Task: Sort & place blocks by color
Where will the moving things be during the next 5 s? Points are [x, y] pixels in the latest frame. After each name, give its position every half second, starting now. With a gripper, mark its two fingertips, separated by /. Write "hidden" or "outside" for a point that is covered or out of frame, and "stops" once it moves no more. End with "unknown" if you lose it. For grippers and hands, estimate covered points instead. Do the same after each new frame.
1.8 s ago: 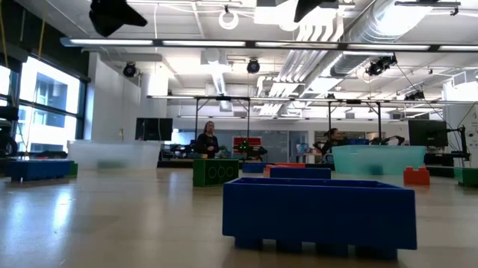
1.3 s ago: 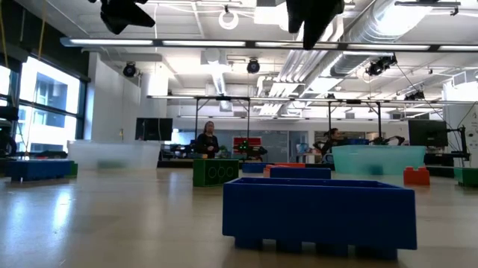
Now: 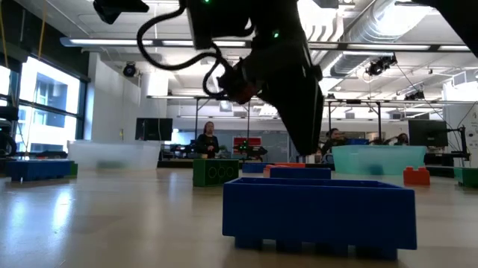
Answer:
blue brick: [300, 177] [302, 177] [307, 162] [293, 97] [298, 60] [309, 68] [333, 95] [360, 129] [373, 145] [376, 146] [372, 163]
robot's left gripper: [148, 9]/outside [148, 9]/outside [149, 10]/outside [151, 14]/outside [155, 28]/[157, 17] [154, 48]/[162, 42] [151, 58]/[160, 54] [148, 60]/[158, 57] [144, 65]/[154, 62] [141, 71]/[150, 67] [131, 80]/[140, 73]
robot's right gripper: [309, 157]/[315, 154] [313, 192]/[319, 184] [334, 168]/[335, 166] [303, 101]/[309, 101] [301, 64]/[307, 64] [313, 75]/[318, 74] [345, 105]/[349, 103] [368, 135]/[373, 132] [387, 151]/[392, 149] stops

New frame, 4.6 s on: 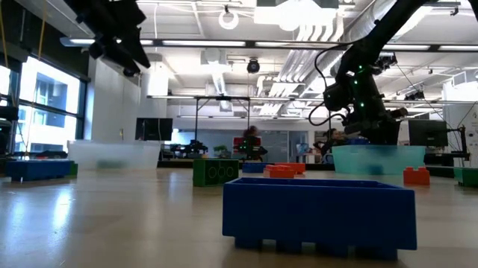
blue brick: [376, 146] [370, 167] stops
green brick: [62, 170] [62, 170] [62, 170] [62, 170] [62, 170] [62, 170] [62, 170] [62, 170] [62, 170] [61, 170] [93, 143]
robot's left gripper: [140, 72]/[149, 68] [131, 80]/[140, 74] [125, 83]/[136, 76] [110, 90]/[124, 83] [82, 108]/[98, 102] [68, 124]/[86, 121] [57, 139]/[73, 142] [52, 151]/[67, 156] [51, 163]/[64, 169] [58, 168]/[61, 170] [88, 148]/[92, 148]
robot's right gripper: [387, 155]/[395, 151] [382, 150]/[392, 146] [360, 130]/[369, 127] [339, 105]/[348, 103] [334, 99]/[343, 97] [331, 99]/[341, 97] stops

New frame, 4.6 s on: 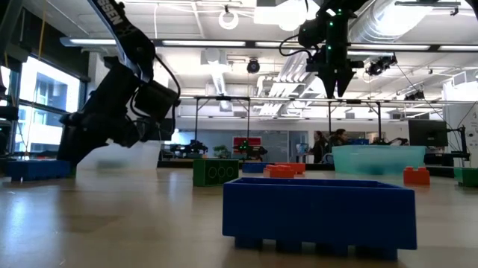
green brick: [61, 170] [102, 136] [133, 114] [119, 134] [122, 142] [123, 157] [121, 164] stops
robot's left gripper: [59, 168]/[63, 170] [103, 138]/[108, 137] [135, 110]/[141, 110] [122, 131]/[127, 131] [125, 137]/[130, 138] [124, 137]/[131, 139] [131, 129]/[139, 129] [150, 102]/[156, 96] [137, 82]/[144, 73] [132, 67]/[138, 54] [131, 66]/[137, 53]
robot's right gripper: [331, 99]/[340, 97] [328, 98]/[337, 96] [317, 94]/[327, 93] [300, 86]/[312, 87] [286, 70]/[300, 74] [274, 39]/[290, 50] outside/[304, 16] outside outside/[330, 8] [316, 3]/[311, 62] [365, 90]/[324, 131]

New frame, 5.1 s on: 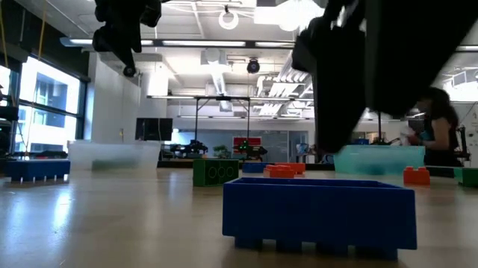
blue brick: [320, 217] [311, 211] [302, 205] [285, 169] [284, 140] [304, 106] [338, 93] [364, 107] [373, 127] [380, 147] [382, 156]
robot's left gripper: [131, 66]/[138, 53] [132, 66]/[138, 54] [133, 68]/[139, 56] [135, 69]/[139, 60] [144, 69]/[146, 65] [156, 67]/[157, 64] [161, 65]/[163, 63] [180, 52]/[185, 49] [182, 46]/[189, 45] stops
robot's right gripper: [373, 125]/[327, 153] [359, 245]/[326, 223] [344, 240]/[338, 234] [310, 181]/[316, 181] [286, 145]/[294, 143] [309, 110]/[315, 107] [338, 94]/[344, 91] [367, 110]/[374, 108] [365, 140]/[373, 138] [381, 149]/[389, 147] [365, 138]/[383, 135]

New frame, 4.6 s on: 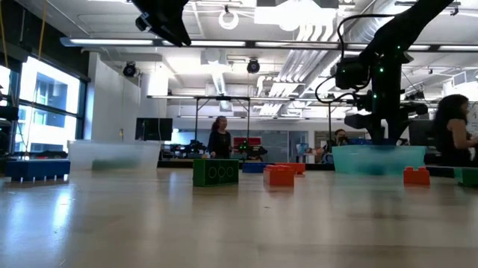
blue brick: [381, 151] [382, 157] [383, 164] [383, 167] stops
red brick: [416, 176] [416, 176] [416, 176] [416, 176] [416, 176] [416, 176] [416, 176] [416, 176] [416, 176] [405, 170] [349, 130]
robot's right gripper: [379, 150]/[391, 147] [355, 132]/[372, 130] [321, 100]/[331, 102] [354, 99]/[354, 104] [391, 93]/[370, 99] [420, 120]/[388, 121] [430, 153]/[394, 150] [434, 170]/[397, 165] [442, 184]/[406, 178] [425, 181]/[410, 178] [344, 138]/[338, 135]

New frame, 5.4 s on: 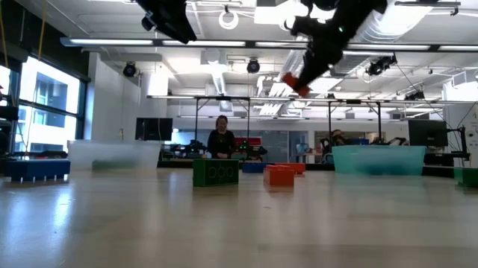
red brick: [296, 84] [270, 25] hidden hidden hidden hidden hidden hidden [238, 1] [202, 11] [137, 7]
robot's left gripper: [187, 42]/[195, 40] [195, 28]/[208, 21] outside outside outside outside outside outside outside [209, 5]/outside [156, 11]/[152, 2]
robot's right gripper: [295, 90]/[295, 89] [266, 29]/[268, 31] outside outside outside outside outside outside outside outside/[247, 5] outside/[249, 9]

